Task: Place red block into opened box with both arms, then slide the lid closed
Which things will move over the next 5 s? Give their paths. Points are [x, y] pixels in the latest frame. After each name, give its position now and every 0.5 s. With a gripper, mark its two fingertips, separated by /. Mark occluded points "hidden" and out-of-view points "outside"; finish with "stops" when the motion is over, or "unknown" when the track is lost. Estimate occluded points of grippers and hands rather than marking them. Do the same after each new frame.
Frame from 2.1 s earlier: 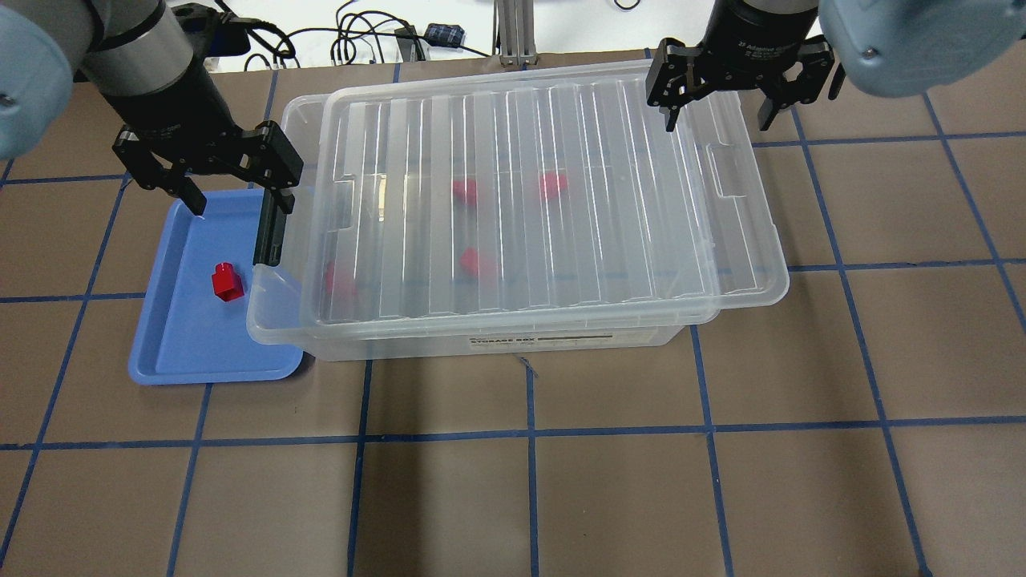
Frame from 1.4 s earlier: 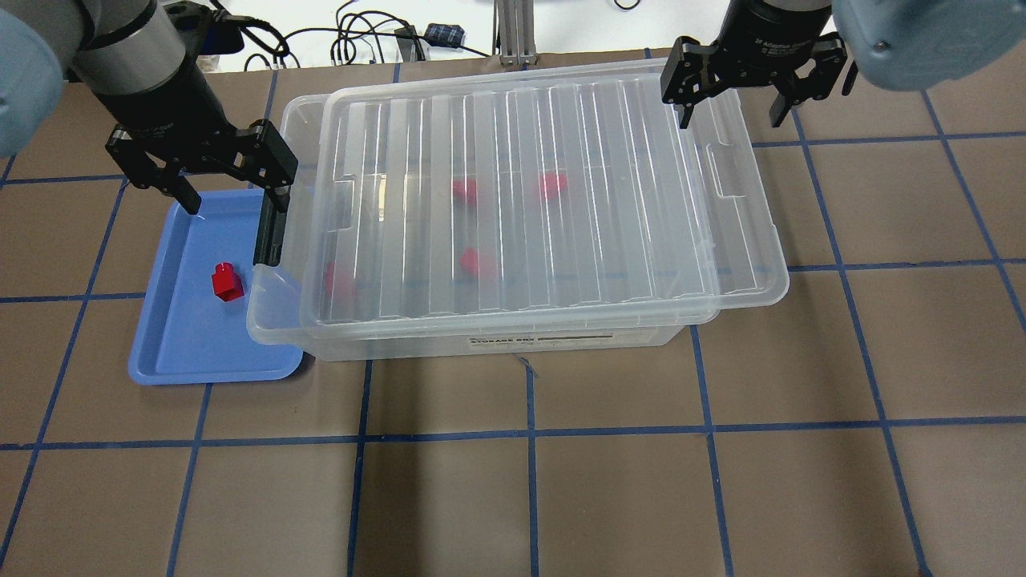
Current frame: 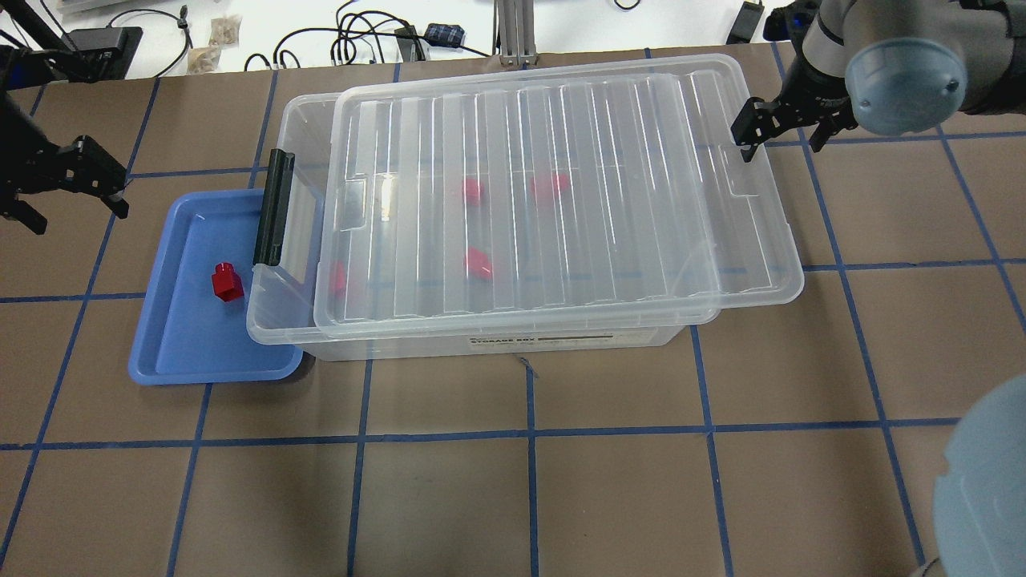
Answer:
clear plastic lid: [545, 192] [585, 189] [620, 188] [640, 188] [648, 188] stops
red block: [226, 282] [226, 282] [226, 282] [226, 282] [226, 282] [223, 280] [236, 221] [249, 163] [298, 156] [331, 204] [364, 252]
robot's left gripper: [49, 227]/[125, 212] [91, 257]/[153, 240] [160, 258]/[215, 241] [188, 272]/[239, 256] [203, 286]/[250, 271] [217, 279]/[234, 274] [170, 214]/[187, 209] [180, 134]/[200, 131] [308, 156]/[328, 155] [347, 220]/[365, 219] [359, 251]/[376, 250]
robot's right gripper: [748, 155]/[812, 147] [786, 152]/[850, 144] [823, 151]/[887, 143] [849, 150]/[915, 141] [856, 151]/[922, 142] [860, 144]/[927, 135] [855, 111]/[932, 102] [770, 110]/[856, 111] [693, 131]/[779, 136] stops

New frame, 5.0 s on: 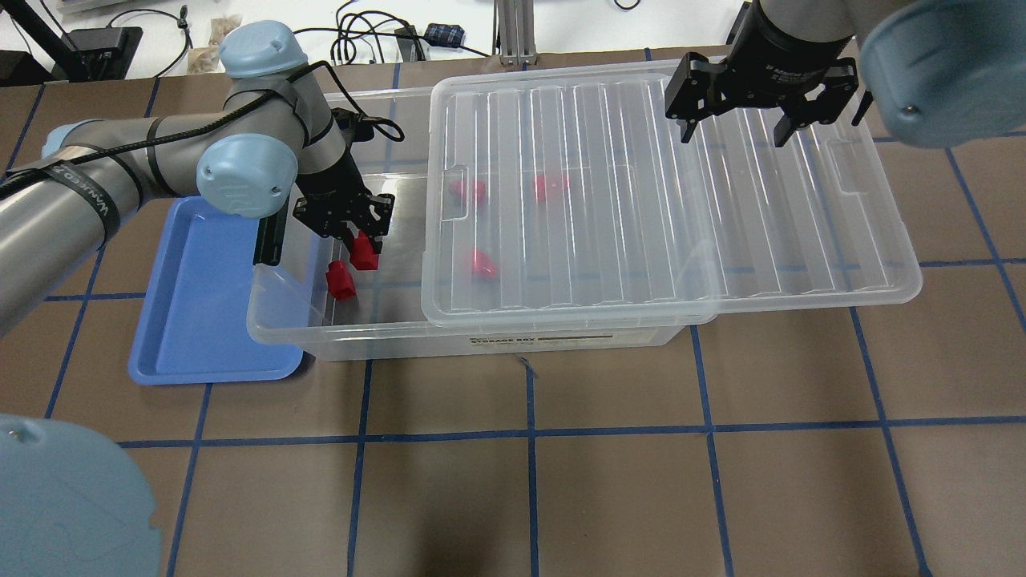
clear plastic lid: [651, 188] [651, 188] [651, 188] [651, 188] [651, 188] [651, 188] [651, 188] [651, 188] [631, 188] [606, 188] [555, 191]
red block: [364, 252] [369, 264] [372, 271] stops
robot's left gripper: [359, 250]/[376, 250] [366, 263]/[382, 263] [369, 271]/[385, 270] [363, 272]/[390, 270] [337, 252]/[391, 249] [294, 193]/[358, 190] [244, 153]/[321, 149] [229, 169]/[305, 166] [230, 197]/[306, 193] [228, 208]/[304, 203] [229, 209]/[305, 204]
robot's right gripper: [688, 135]/[773, 140] [688, 135]/[773, 140] [688, 136]/[773, 140] [688, 136]/[773, 141] [702, 132]/[787, 133] [822, 134]/[903, 125] [888, 151]/[959, 139] [916, 176]/[982, 164] [882, 181]/[945, 175] [842, 181]/[905, 176] [785, 177]/[849, 173]

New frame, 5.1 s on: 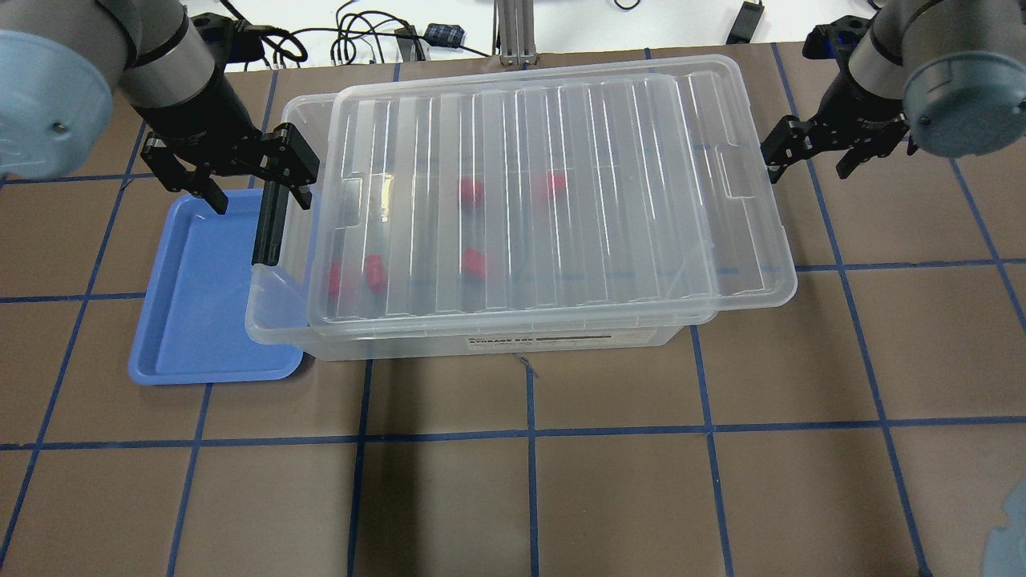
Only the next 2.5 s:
clear plastic lid: [540, 192] [526, 193] [511, 195] [500, 196] stops
robot's right gripper: [771, 177]/[835, 173] [742, 178]/[807, 175] [738, 176]/[803, 173] [735, 169]/[801, 164] [745, 140]/[820, 137] [721, 147]/[806, 147]

